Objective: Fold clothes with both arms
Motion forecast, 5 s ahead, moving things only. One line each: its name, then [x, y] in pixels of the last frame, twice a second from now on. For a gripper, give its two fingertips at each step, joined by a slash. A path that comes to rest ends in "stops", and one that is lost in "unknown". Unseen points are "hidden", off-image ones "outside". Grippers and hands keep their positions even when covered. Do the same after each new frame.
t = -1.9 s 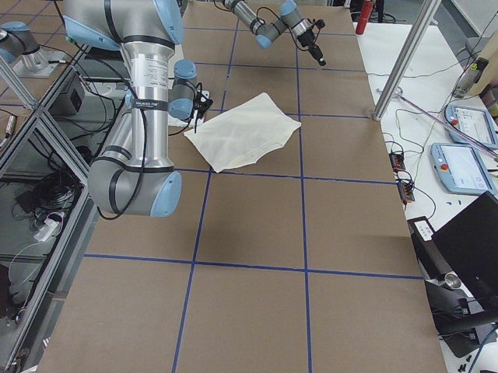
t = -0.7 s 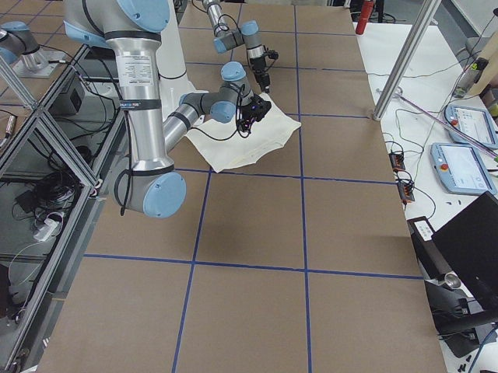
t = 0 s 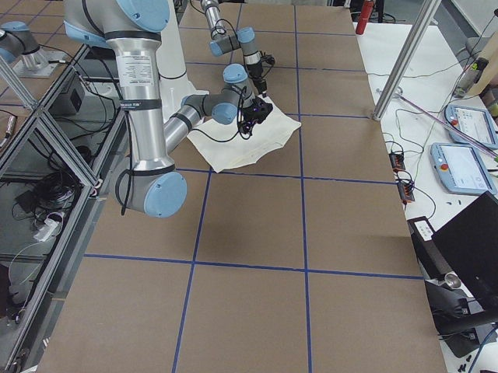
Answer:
cream cloth garment: [243, 134] [257, 127] [271, 121] [282, 116] [284, 115] stops
robot's left gripper: [261, 95]/[265, 98] [265, 97]/[265, 97] [289, 87]/[289, 88] [326, 88]/[326, 88] [326, 80]/[328, 82] [314, 75]/[316, 76] [313, 75]/[315, 76] [313, 75]/[315, 76] [313, 75]/[315, 76] [312, 75]/[314, 76] [288, 78]/[291, 77]
robot's right gripper: [264, 120]/[251, 134] [264, 120]/[251, 135] [263, 120]/[251, 134] [263, 117]/[251, 132] [264, 110]/[252, 124] [258, 114]/[246, 126] [252, 121]/[242, 130] [248, 123]/[240, 131] [244, 127]/[240, 131] [243, 127]/[242, 127] [243, 122]/[242, 122]

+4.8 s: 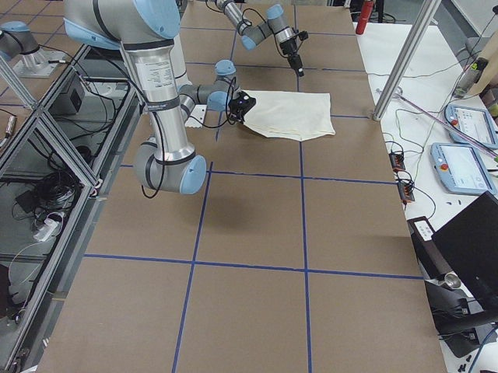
cream cloth garment: [286, 114] [286, 114] [286, 114] [286, 114] [283, 113] [276, 109] [269, 106] [271, 107] [274, 108] stops
robot's left gripper: [300, 77]/[303, 77] [262, 82]/[266, 82] [243, 88]/[248, 90] [241, 90]/[245, 92] [240, 92]/[243, 93] [240, 88]/[240, 89] [228, 67]/[228, 67] [237, 63]/[237, 63] [236, 67]/[236, 67] [247, 70]/[247, 70] [262, 79]/[262, 79]
robot's right gripper: [243, 122]/[242, 123] [243, 121]/[242, 122] [243, 121]/[243, 122] [243, 121]/[243, 122] [243, 121]/[243, 122] [243, 120]/[242, 120] [236, 110]/[235, 111] [255, 102]/[254, 103] [260, 100]/[260, 101] [271, 103]/[270, 104] [275, 106]/[275, 107]

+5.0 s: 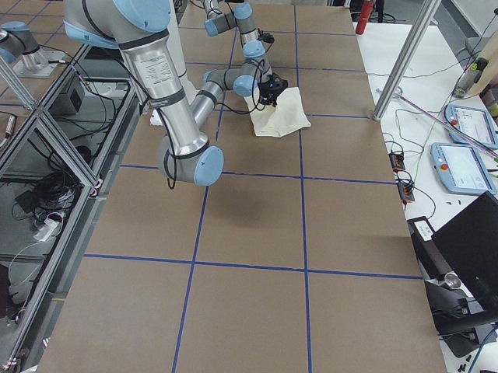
cream cloth garment: [277, 110] [278, 111] [283, 111] [287, 111] [292, 111] [297, 110] [299, 109] stops
robot's left gripper: [262, 78]/[262, 78] [268, 84]/[269, 84] [277, 86]/[277, 86] [290, 83]/[290, 83] [295, 83]/[296, 83] [298, 81]/[298, 81] [304, 76]/[305, 76] [311, 70]/[313, 72] [309, 66]/[312, 68] [289, 77]/[291, 80] [282, 79]/[282, 79]
robot's right gripper: [275, 106]/[274, 107] [282, 113]/[282, 113] [290, 117]/[289, 117] [299, 118]/[298, 119] [307, 115]/[306, 115] [314, 111]/[314, 112] [319, 108]/[318, 109] [326, 100]/[317, 110] [327, 93]/[316, 105] [322, 97]/[312, 108] [320, 101]/[318, 104]

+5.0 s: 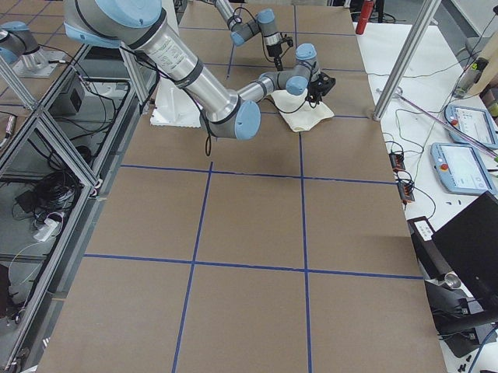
robot's left gripper: [282, 78]/[282, 78] [277, 83]/[277, 83] [279, 88]/[279, 88] [267, 90]/[267, 90] [255, 88]/[255, 88] [267, 82]/[267, 82] [274, 90]/[274, 90] [274, 91]/[274, 91] [273, 81]/[273, 81] [282, 50]/[282, 50] [294, 12]/[294, 13]
robot's right gripper: [320, 101]/[318, 104] [323, 98]/[320, 102] [324, 99]/[320, 103] [325, 99]/[321, 104] [325, 98]/[321, 103] [323, 104]/[316, 112] [323, 111]/[311, 126] [322, 112]/[311, 127] [323, 113]/[311, 129] [316, 138]/[307, 155] [303, 176]/[298, 198]

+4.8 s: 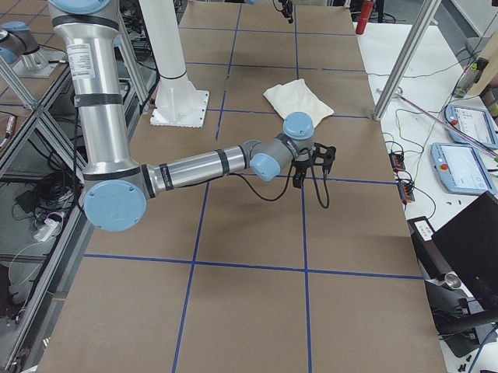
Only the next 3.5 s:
robot's left gripper: [291, 25]/[290, 26] outside outside outside stops
robot's right gripper: [308, 162]/[301, 183] [295, 196]/[292, 220] [283, 203]/[282, 228] [280, 208]/[278, 233] [278, 209]/[277, 234] [277, 209]/[275, 234] [273, 211]/[271, 236] [270, 213]/[268, 238]

